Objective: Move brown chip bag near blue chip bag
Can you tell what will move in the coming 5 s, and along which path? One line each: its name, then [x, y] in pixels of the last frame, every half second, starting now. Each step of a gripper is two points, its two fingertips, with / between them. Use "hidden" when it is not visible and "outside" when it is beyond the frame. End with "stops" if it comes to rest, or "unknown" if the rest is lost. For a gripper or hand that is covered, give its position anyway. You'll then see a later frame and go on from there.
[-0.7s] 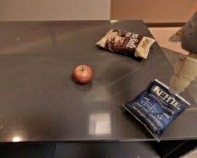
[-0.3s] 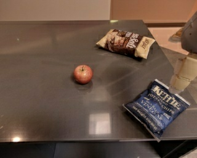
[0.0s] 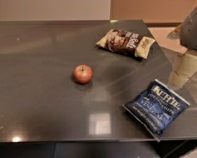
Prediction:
robot gripper: [172, 88]/[168, 37] [160, 74]/[159, 28] [150, 61]/[153, 21] [143, 52]/[149, 19] [141, 51]/[148, 22] [139, 51]/[147, 26] [138, 53]/[146, 29] [137, 55]/[145, 31] [138, 51]/[143, 36] [139, 45]/[141, 41] [138, 43]/[140, 40]

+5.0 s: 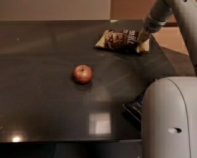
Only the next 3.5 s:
brown chip bag: [124, 41] [126, 42] [127, 44] [128, 46] [129, 49] stops
robot gripper: [138, 43]/[140, 40] [140, 44]/[142, 41] [142, 48]/[143, 46] [144, 55]/[145, 52] [146, 62]/[147, 58] [145, 62]/[147, 58] [144, 67]/[148, 51] [142, 73]/[149, 43]

